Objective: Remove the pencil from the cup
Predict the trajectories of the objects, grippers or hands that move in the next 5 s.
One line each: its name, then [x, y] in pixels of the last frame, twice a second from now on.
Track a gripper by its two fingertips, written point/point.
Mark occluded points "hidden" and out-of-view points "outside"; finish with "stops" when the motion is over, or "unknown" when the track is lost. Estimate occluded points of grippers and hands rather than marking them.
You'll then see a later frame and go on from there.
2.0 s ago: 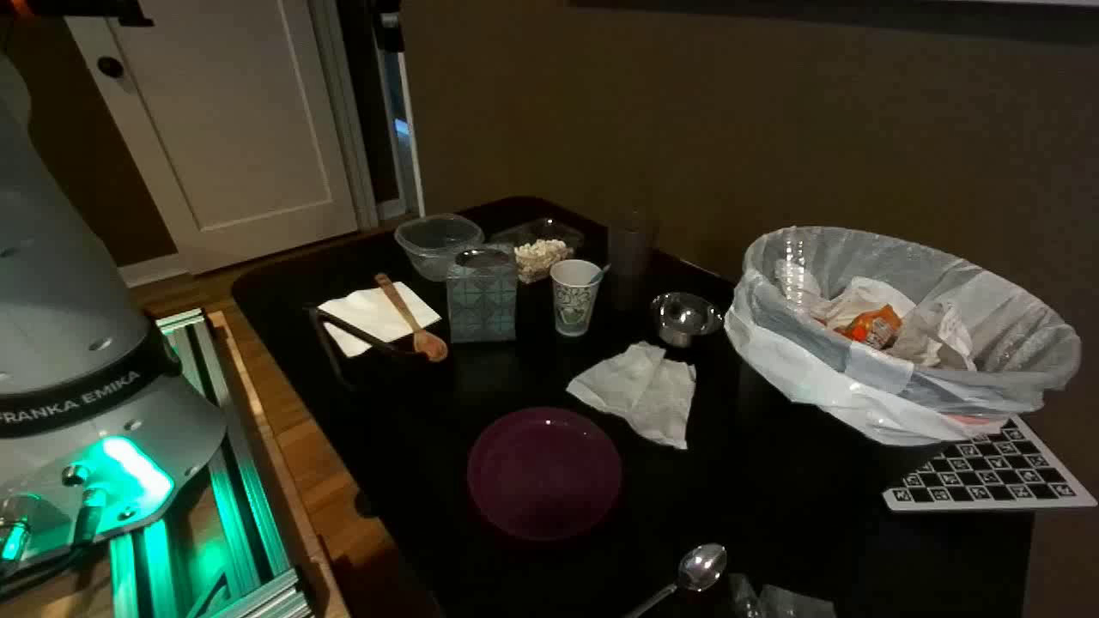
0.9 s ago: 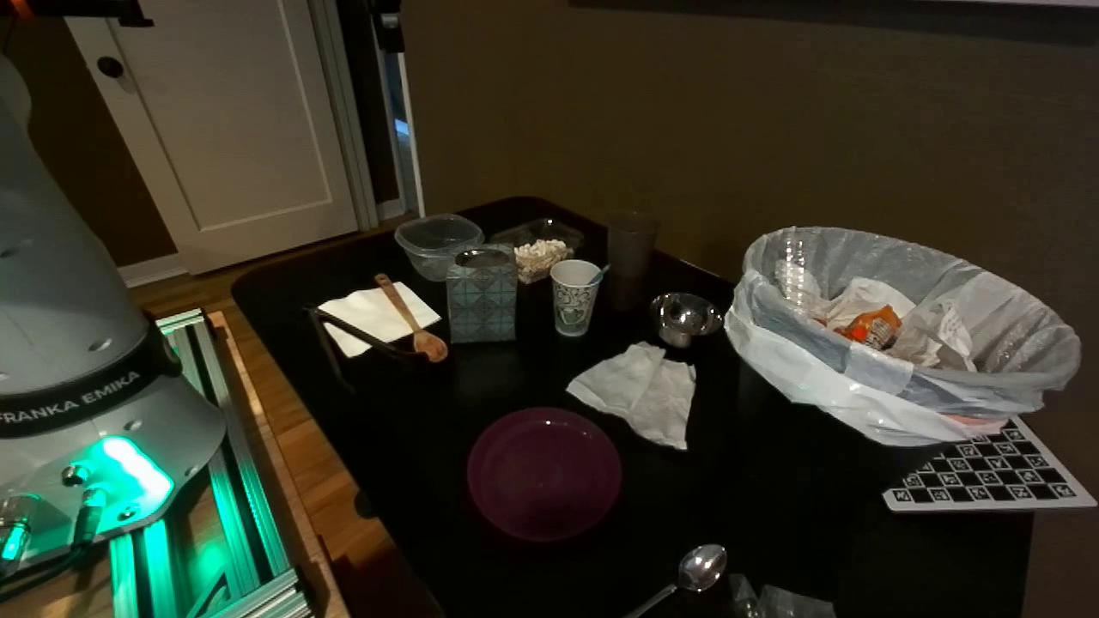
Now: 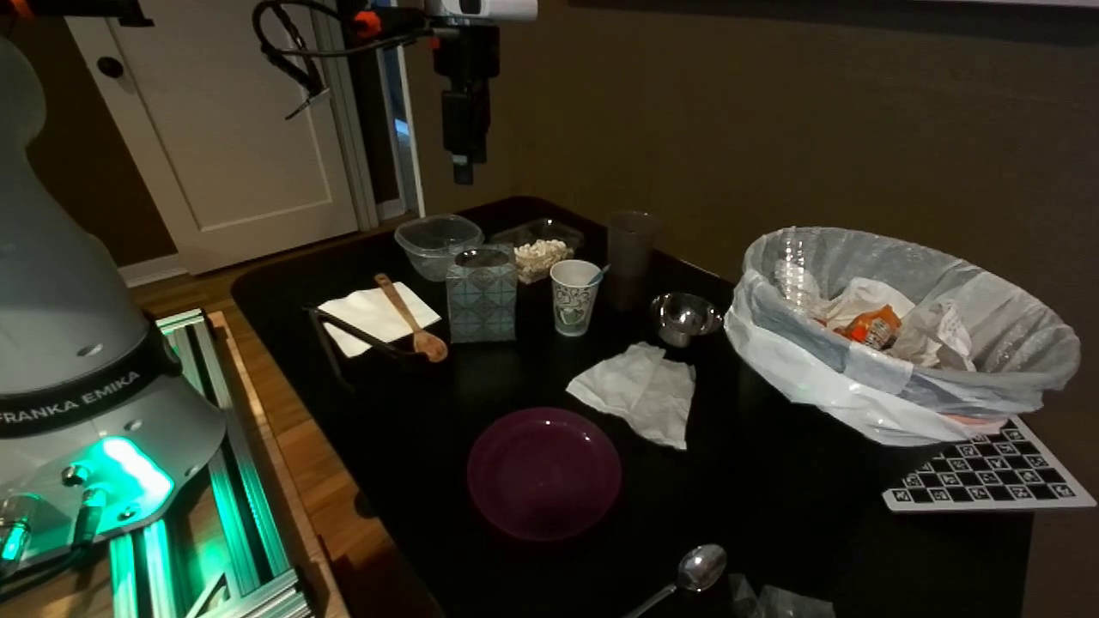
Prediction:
gripper: [467, 183]/[479, 164] [470, 186]/[484, 167] [500, 206]/[517, 184] [531, 229]/[547, 205] [547, 248]/[562, 223] [549, 246]/[563, 222] [559, 257]/[573, 233] [569, 272]/[580, 246] [578, 284]/[586, 258] [586, 290]/[593, 264] [593, 290]/[598, 264]

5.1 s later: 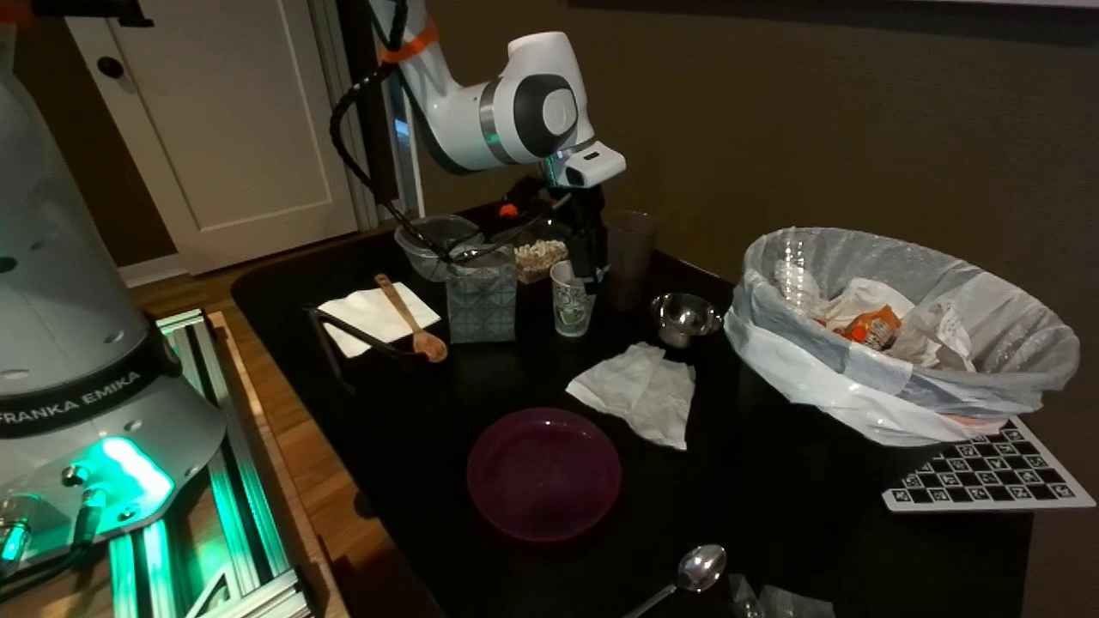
blue pencil: [586, 294] [584, 295] [582, 296] [580, 298] [579, 299] [579, 298] [583, 286] [594, 258] [608, 232] [615, 215] [591, 224]
gripper: [595, 290]/[600, 264] [598, 289]/[602, 267] [598, 287]/[602, 270] [600, 284]/[602, 273] [602, 280]/[602, 276] [604, 277]/[605, 274] [608, 265]/[609, 262] [618, 234]/[619, 232] [643, 200]/[644, 197] [641, 192]/[642, 189] [622, 209]/[623, 206]

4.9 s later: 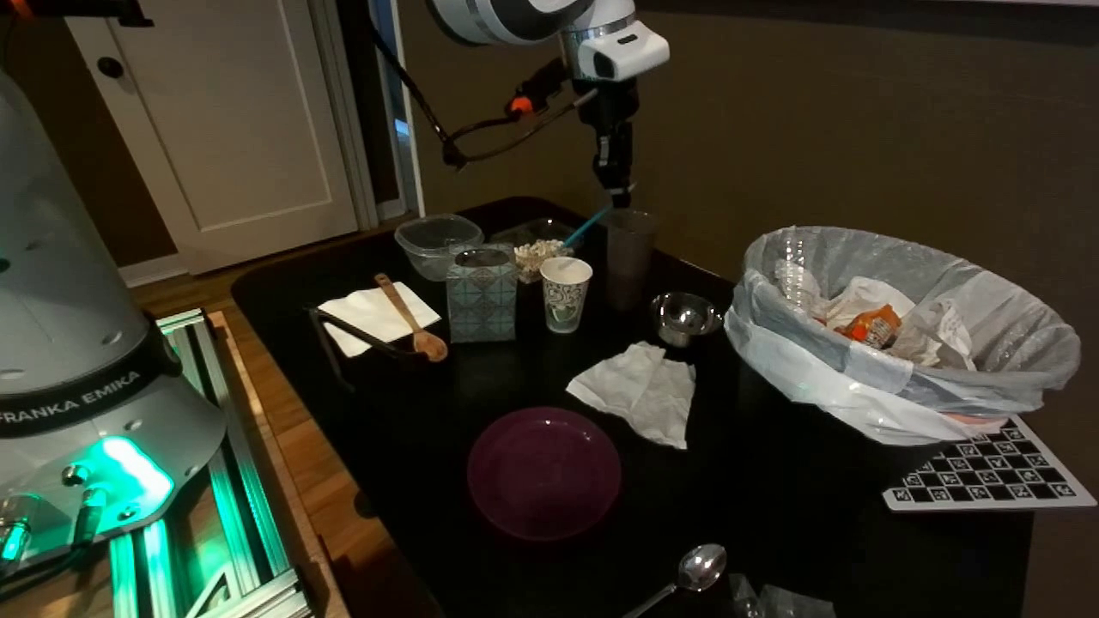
blue pencil: [592, 221] [580, 242] [564, 276] [551, 302] [539, 325] [535, 338] [534, 347] [537, 357] stops
gripper: [623, 206]/[624, 202] [617, 230]/[618, 227] [600, 267]/[601, 264] [588, 305]/[589, 302] [575, 327]/[576, 324] [569, 339]/[570, 336] [567, 348]/[567, 346] [570, 355]/[570, 345] [581, 356]/[581, 343] [617, 326]/[611, 303] [626, 262]/[618, 241]

